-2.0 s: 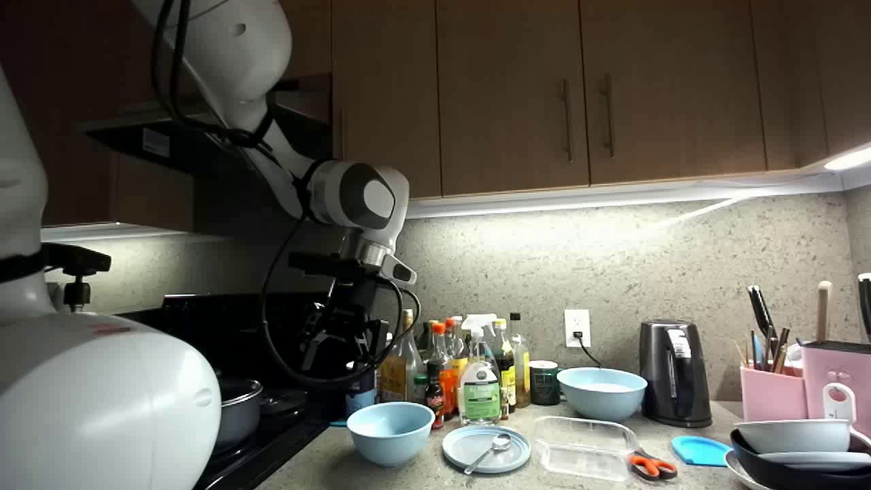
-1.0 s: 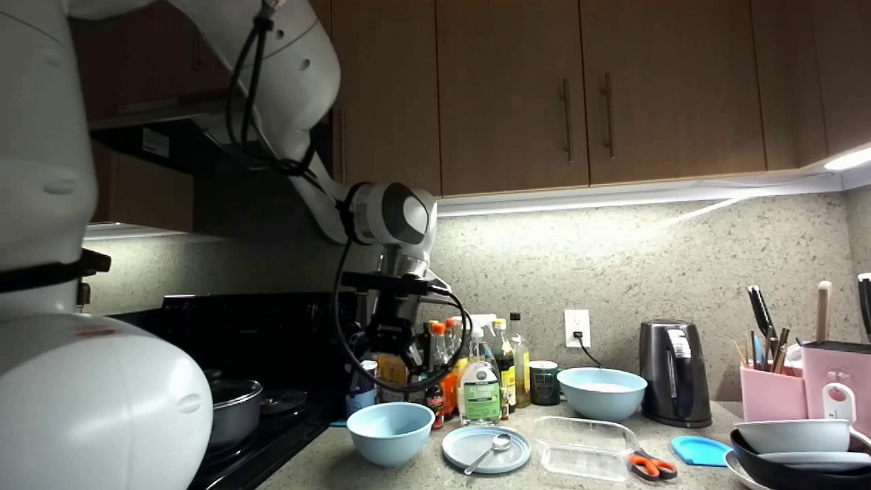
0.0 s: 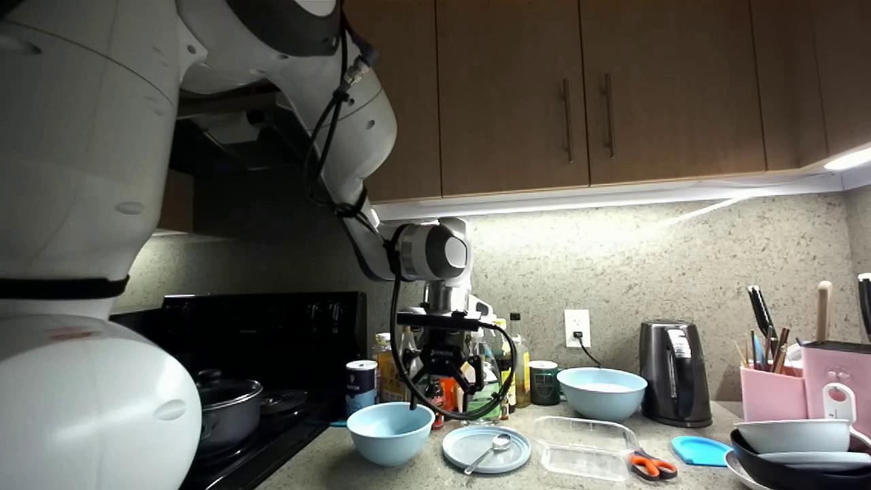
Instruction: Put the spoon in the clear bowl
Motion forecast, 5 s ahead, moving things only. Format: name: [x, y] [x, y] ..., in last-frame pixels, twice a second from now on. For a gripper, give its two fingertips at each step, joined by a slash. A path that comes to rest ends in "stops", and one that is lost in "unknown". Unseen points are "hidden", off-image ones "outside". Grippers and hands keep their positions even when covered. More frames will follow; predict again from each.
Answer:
metal spoon: [489, 453] [489, 453] [489, 453] [489, 453] [489, 453] [489, 453] [489, 453] [489, 453] [489, 452] [492, 442] [499, 422]
gripper: [462, 416]/[414, 410] [477, 435]/[430, 427] [480, 435]/[434, 427] [486, 438]/[443, 431] [490, 440]/[447, 434] [500, 448]/[458, 441] [503, 460]/[461, 453] [500, 461]/[475, 456] [493, 458]/[488, 458] [493, 444]/[489, 444] [501, 425]/[496, 425]

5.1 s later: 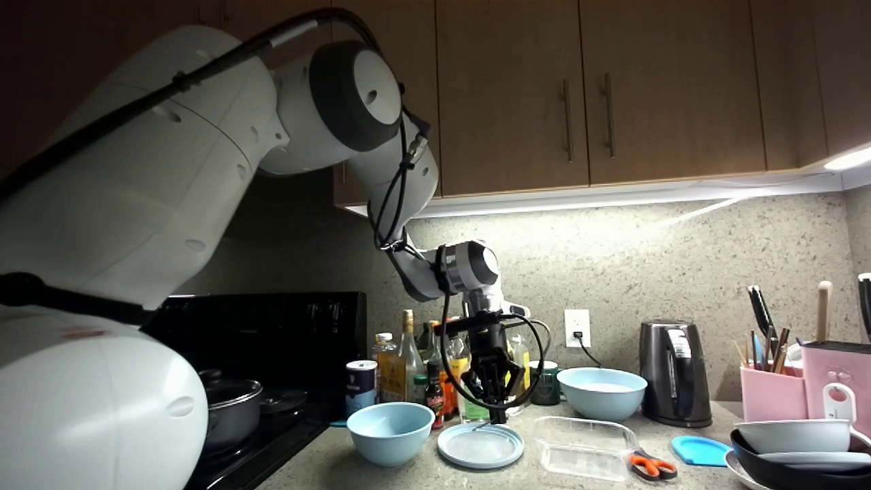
metal spoon: [501, 416] [503, 419] [520, 413] [538, 407] [561, 414] [560, 419] [565, 425] [569, 430] [573, 436] [580, 443] [588, 450]
gripper: [501, 424]/[497, 425] [501, 429]/[496, 429] [496, 420]/[493, 420] [519, 417]/[517, 416] [545, 422]/[544, 420] [543, 426]/[542, 424] [551, 434]/[550, 432] [551, 438]/[550, 436] [559, 444]/[558, 442] [562, 443]/[561, 442] [570, 445]/[568, 444]

